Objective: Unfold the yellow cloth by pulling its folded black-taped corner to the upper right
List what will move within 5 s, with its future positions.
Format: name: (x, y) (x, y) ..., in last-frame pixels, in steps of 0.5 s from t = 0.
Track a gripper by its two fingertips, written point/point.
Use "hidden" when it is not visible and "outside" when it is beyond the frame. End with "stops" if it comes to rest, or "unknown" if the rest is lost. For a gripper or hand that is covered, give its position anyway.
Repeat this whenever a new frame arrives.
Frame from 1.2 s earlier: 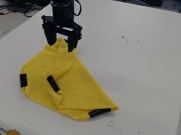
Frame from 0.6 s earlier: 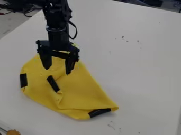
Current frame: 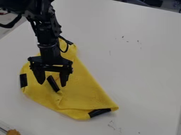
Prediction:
yellow cloth with black tape: (65, 83) (65, 83) (65, 83) (65, 83) (68, 80) (80, 76) (96, 73) (102, 70) (102, 68) stops
black robot gripper: (41, 84)/(63, 87) (42, 83)/(60, 85) (45, 84)/(56, 86) (56, 69)/(62, 72) (79, 54)/(86, 57) (115, 54)/(122, 55) (132, 59)/(142, 60) (137, 57)/(155, 57) (135, 43)/(156, 47) (135, 26)/(157, 30) (131, 22)/(154, 26)

